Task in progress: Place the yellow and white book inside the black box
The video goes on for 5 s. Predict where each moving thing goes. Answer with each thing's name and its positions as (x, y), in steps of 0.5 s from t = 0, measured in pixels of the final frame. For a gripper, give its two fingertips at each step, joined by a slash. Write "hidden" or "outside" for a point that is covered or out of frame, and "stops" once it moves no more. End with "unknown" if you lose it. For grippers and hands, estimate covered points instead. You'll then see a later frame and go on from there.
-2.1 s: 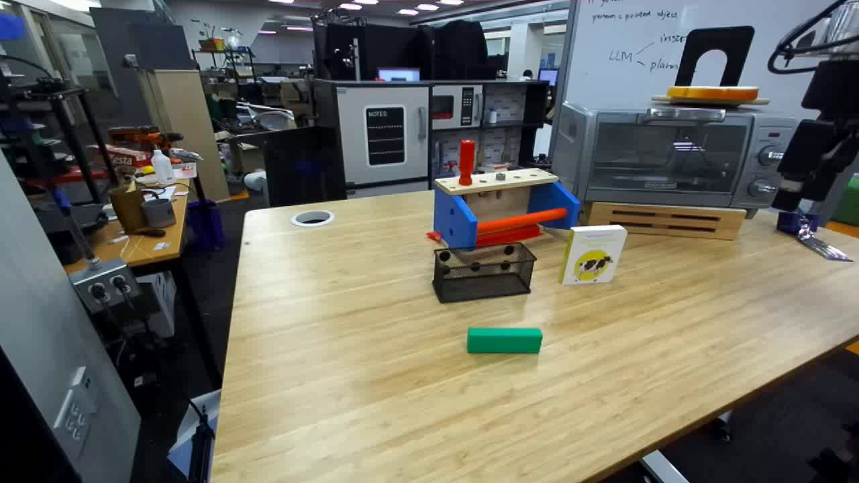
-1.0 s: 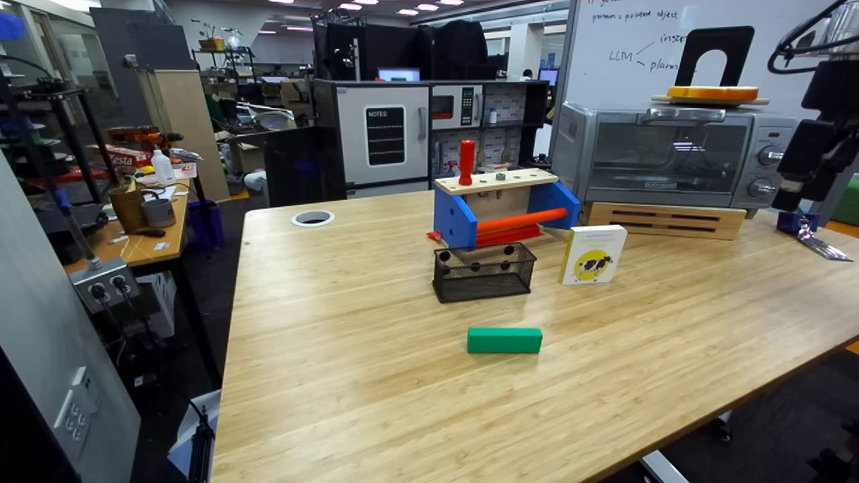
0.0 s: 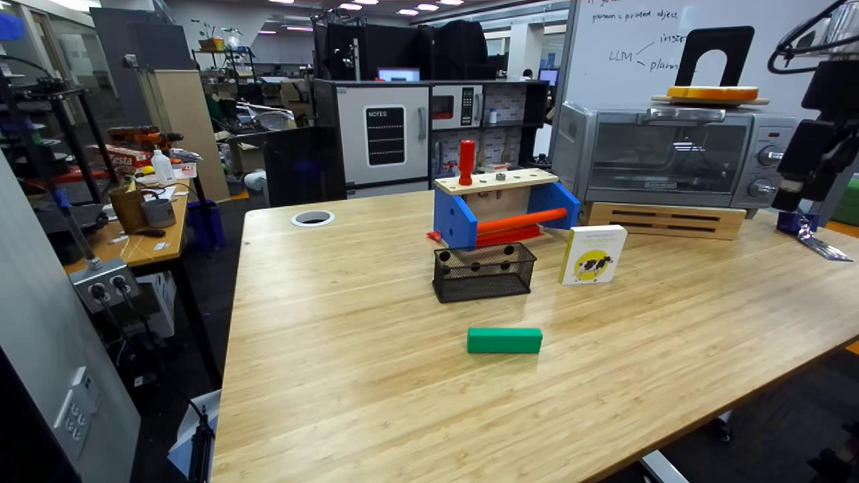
gripper: (809, 198)/(785, 208) (809, 199)/(785, 209) (793, 203)/(770, 216) (749, 199)/(737, 219) (707, 186)/(713, 205) (682, 181)/(703, 196) (635, 187)/(658, 203) (604, 186)/(625, 203) (608, 162)/(632, 179) (604, 155)/(630, 170) (602, 156)/(629, 171)

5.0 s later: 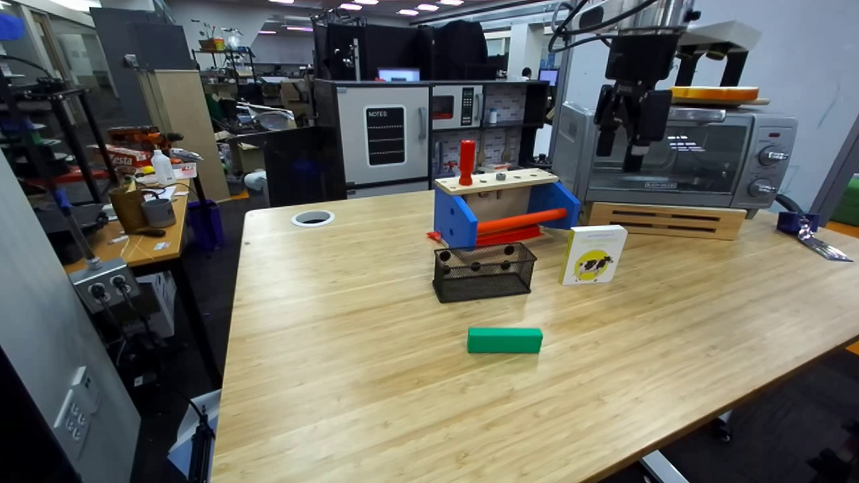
gripper: (602, 156)/(629, 171) (596, 172)/(637, 184) (599, 184)/(643, 196) (591, 213)/(629, 226) (589, 217)/(625, 230) (590, 223)/(624, 236) (591, 230)/(625, 243) (593, 232)/(627, 246) (593, 234)/(626, 247) (592, 237)/(625, 250) (596, 244)/(618, 254)

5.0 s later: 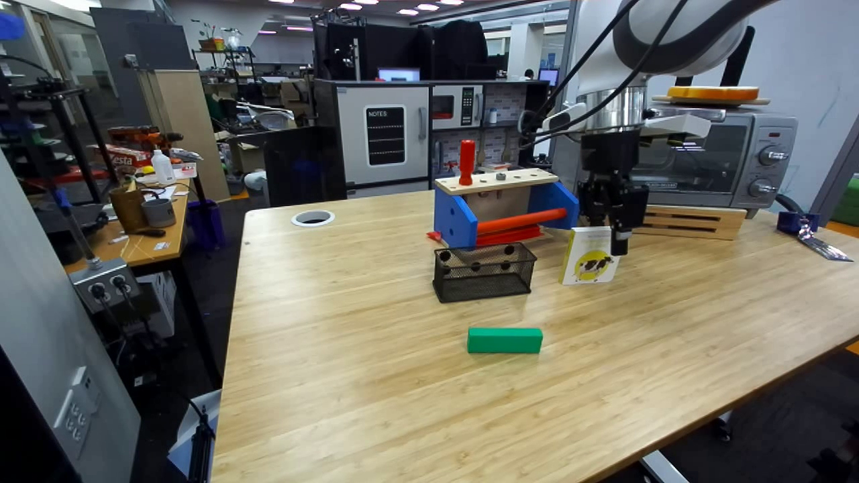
yellow and white book: (593, 256) (601, 263) (595, 246) (584, 227) (573, 212) (566, 207) (559, 205) (553, 203) (531, 228) (509, 229) (496, 219)
gripper: (596, 244)/(618, 254) (604, 249)/(609, 252) (600, 241)/(605, 244) (591, 203)/(594, 206) (580, 196)/(583, 200) (575, 190)/(578, 194) (565, 190)/(569, 193) (557, 188)/(562, 191) (539, 207)/(545, 211) (509, 228)/(516, 233) (501, 191)/(506, 196)

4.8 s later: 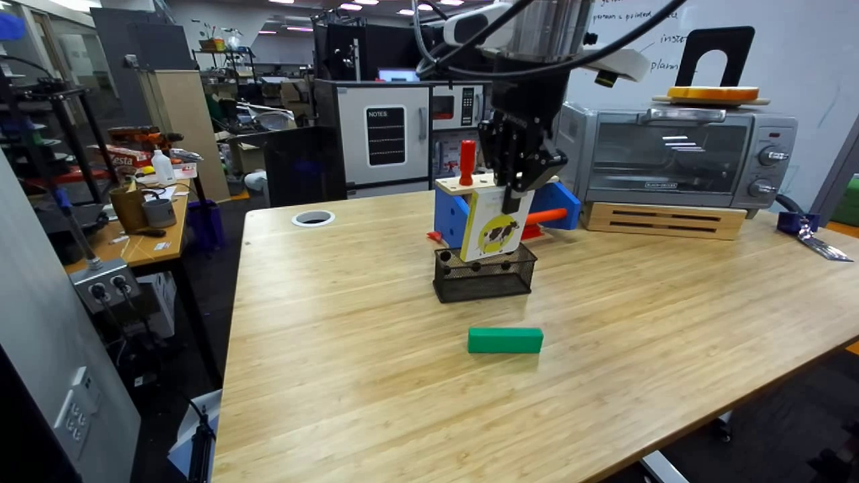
yellow and white book: (497, 223) (496, 214) (495, 211) (494, 220) (495, 228) (499, 236) (501, 243) (502, 250) (502, 258) (504, 265) (506, 267)
gripper: (501, 204)/(507, 209) (498, 188)/(503, 193) (499, 197)/(503, 201) (497, 206)/(501, 210) (498, 213)/(502, 217) (502, 221)/(506, 225) (504, 223)/(508, 227) (501, 236)/(506, 240) (497, 245)/(502, 249) (495, 232)/(513, 247) (495, 203)/(524, 225)

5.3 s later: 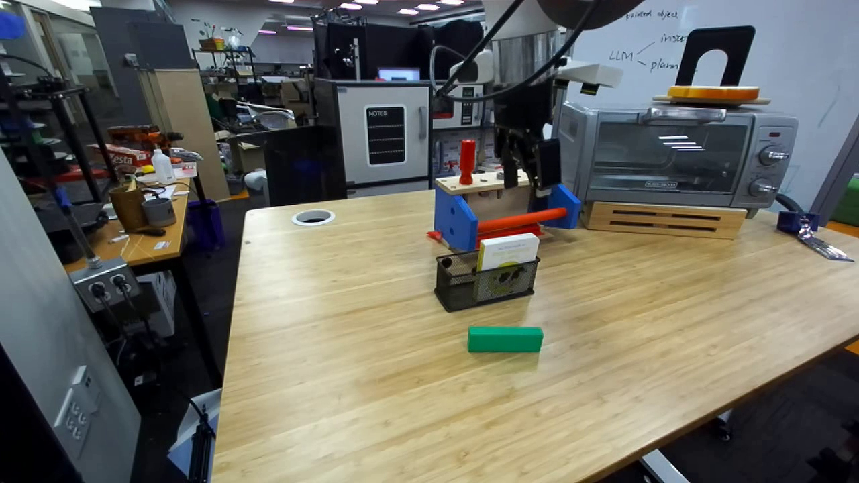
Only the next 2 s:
gripper: (511, 188)/(538, 209) (573, 178)/(593, 195) (602, 174)/(615, 190) (620, 170)/(627, 184) (635, 181)/(636, 193)

